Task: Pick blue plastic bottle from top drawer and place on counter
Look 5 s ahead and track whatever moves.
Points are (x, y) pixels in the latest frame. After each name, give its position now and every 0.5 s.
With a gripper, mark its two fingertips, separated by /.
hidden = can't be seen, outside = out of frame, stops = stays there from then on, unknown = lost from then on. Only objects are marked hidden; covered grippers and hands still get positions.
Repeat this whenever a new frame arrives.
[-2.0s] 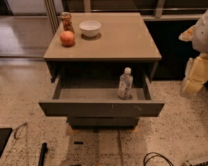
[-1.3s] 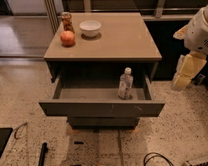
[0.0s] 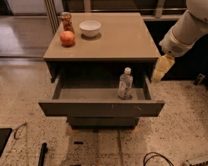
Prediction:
robot gripper with yellow fingers: (155, 80)/(159, 44) (151, 87)/(156, 53) (144, 93)/(150, 64) (140, 95)/(149, 66) (139, 95)/(148, 68) (135, 94)/(143, 70) (130, 95)/(141, 67) (126, 94)/(137, 68) (122, 91)/(133, 69) (122, 86)/(128, 73) (122, 84)/(127, 75)

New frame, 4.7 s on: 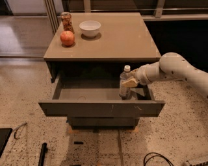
clear plastic water bottle: (125, 82) (125, 83) (124, 76) (122, 65) (122, 49) (123, 37) (122, 37) (120, 36) (119, 34) stops
robot gripper with yellow fingers: (122, 84)/(127, 75) (122, 85)/(127, 75) (121, 77)/(126, 67) (119, 66)/(124, 56) (119, 51)/(124, 40) (119, 39)/(125, 29) (118, 39)/(124, 29) (116, 38)/(122, 28) (115, 35)/(121, 25) (114, 34)/(120, 25) (113, 35)/(121, 23)

